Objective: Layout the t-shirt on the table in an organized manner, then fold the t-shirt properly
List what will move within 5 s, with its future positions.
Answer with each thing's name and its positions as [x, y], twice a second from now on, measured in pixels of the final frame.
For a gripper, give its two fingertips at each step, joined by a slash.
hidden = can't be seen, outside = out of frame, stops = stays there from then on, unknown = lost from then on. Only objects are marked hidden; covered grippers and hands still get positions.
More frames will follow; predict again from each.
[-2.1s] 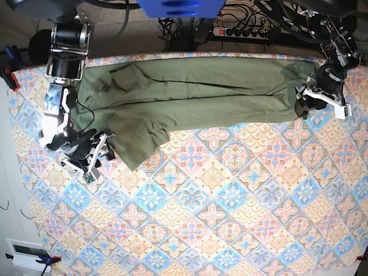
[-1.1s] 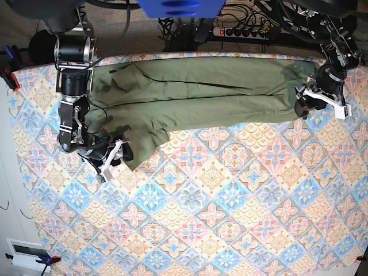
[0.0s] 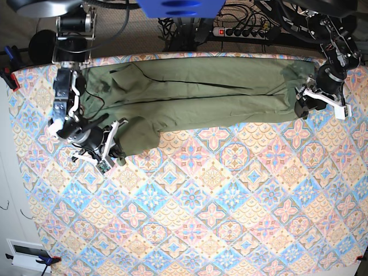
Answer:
green t-shirt: [185, 97] [186, 96] [187, 95] [187, 95] [187, 95] [187, 95] [188, 95] [200, 100] [209, 106] [194, 106] [192, 106]
robot's left gripper: [312, 105]/[296, 110] [312, 105]/[296, 110] [314, 106]/[298, 111] [328, 96]/[310, 99] [316, 93]/[300, 95] [295, 92]/[279, 93] [270, 87]/[267, 88] [306, 104]/[305, 105] [295, 110]/[294, 111] [244, 120]/[243, 120] [242, 113]/[239, 114]
robot's right gripper: [120, 147]/[119, 148] [101, 117]/[100, 117] [90, 94]/[79, 100] [88, 101]/[76, 106] [99, 99]/[87, 104] [101, 103]/[89, 108] stops

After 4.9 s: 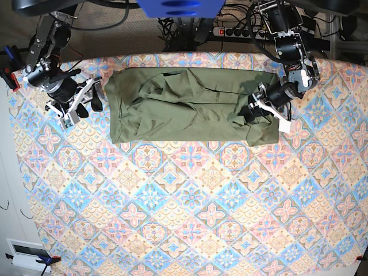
robot's left gripper: [242, 115]/[240, 115] [241, 120]/[236, 121] [251, 106]/[245, 106] [264, 108]/[256, 107] [229, 84]/[221, 82] [231, 77]/[222, 73] [273, 89]/[263, 87] [258, 69]/[249, 67] [279, 72]/[270, 69] [265, 81]/[257, 79] [260, 81]/[252, 79]
robot's right gripper: [100, 103]/[89, 108] [100, 103]/[89, 108] [100, 104]/[88, 109] [101, 104]/[90, 109] [100, 103]/[89, 108] [101, 103]/[90, 108] [101, 103]/[89, 108] [101, 103]/[89, 108] [112, 96]/[100, 102] [111, 115]/[95, 122] [127, 117]/[112, 121]

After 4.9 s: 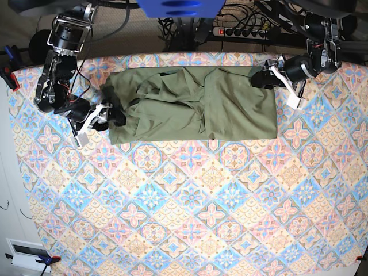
green t-shirt: [191, 104] [191, 104] [192, 104] [196, 104] [201, 103] [207, 102] [179, 115] [173, 121] [192, 120] [198, 119] [201, 118]
robot's left gripper: [260, 81]/[252, 79] [259, 81]/[251, 79] [260, 81]/[251, 79] [260, 83]/[252, 81] [260, 85]/[252, 83] [260, 88]/[252, 86] [267, 101]/[259, 100] [267, 101]/[259, 100] [266, 101]/[258, 100] [261, 100]/[254, 100] [261, 99]/[254, 99]
robot's right gripper: [124, 116]/[109, 120] [127, 116]/[113, 120] [129, 107]/[115, 109] [144, 99]/[131, 103] [146, 99]/[134, 102] [161, 96]/[157, 98] [115, 123]/[113, 124] [118, 143]/[116, 144] [181, 133]/[180, 135] [214, 105]/[209, 115] [210, 117]/[203, 131]

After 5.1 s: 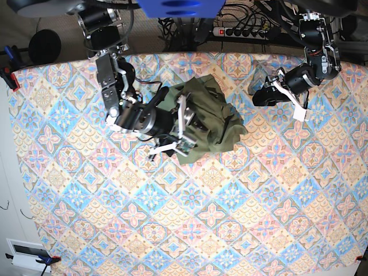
green t-shirt: [201, 118] [201, 118] [202, 113] [204, 112] [204, 111] [205, 110] [206, 110] [206, 110] [205, 112] [204, 115] [204, 116]
robot's left gripper: [261, 99]/[253, 99] [255, 114]/[247, 112] [241, 129]/[233, 128] [252, 147]/[244, 147] [242, 118]/[234, 115] [243, 126]/[235, 125] [230, 99]/[222, 96] [230, 101]/[222, 97] [230, 101]/[222, 97] [223, 97]/[214, 93] [221, 89]/[212, 84]
robot's right gripper: [201, 125]/[192, 138] [197, 110]/[194, 115] [208, 113]/[206, 119] [190, 123]/[187, 128] [178, 141]/[174, 146] [177, 158]/[174, 162] [184, 154]/[183, 156] [201, 151]/[199, 154] [196, 135]/[195, 138] [173, 160]/[171, 162] [169, 161]/[168, 163]

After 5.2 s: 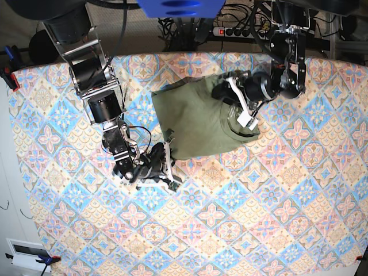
green t-shirt: [204, 116] [204, 118] [204, 121] [205, 121] [205, 121] [201, 122] [190, 127] [175, 135] stops
robot's left gripper: [224, 95]/[215, 90] [229, 124]/[220, 120] [226, 150]/[216, 145] [237, 97]/[235, 97] [234, 82]/[233, 82] [229, 99]/[229, 99] [216, 127]/[216, 127] [200, 150]/[200, 150] [237, 166]/[237, 166] [257, 137]/[256, 137] [259, 132]/[258, 132]
robot's right gripper: [167, 159]/[166, 161] [161, 144]/[160, 146] [145, 145]/[144, 147] [156, 157]/[155, 158] [182, 163]/[181, 164] [174, 145]/[173, 146] [146, 132]/[146, 133] [123, 135]/[122, 136] [158, 124]/[157, 125] [196, 115]/[196, 116] [203, 124]/[202, 125]

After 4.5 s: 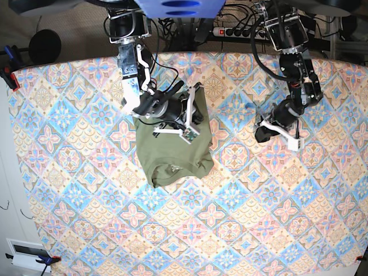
green t-shirt: [175, 137] [175, 137] [167, 139] [143, 146] [119, 153] [108, 156] stops
robot's left gripper: [256, 137]/[256, 137] [259, 132]/[258, 132] [259, 132]/[258, 132] [259, 134]/[258, 134] [259, 134]/[258, 134] [259, 124]/[259, 124] [267, 80]/[267, 80] [277, 38]/[276, 38] [281, 21]/[280, 21] [254, 10]/[254, 10] [240, 12]/[239, 12]
robot's right gripper: [196, 115]/[195, 116] [202, 123]/[201, 124] [198, 120]/[198, 120] [151, 137]/[150, 137] [131, 144]/[130, 144] [117, 135]/[117, 136] [88, 79]/[87, 79] [66, 33]/[65, 33] outside outside outside

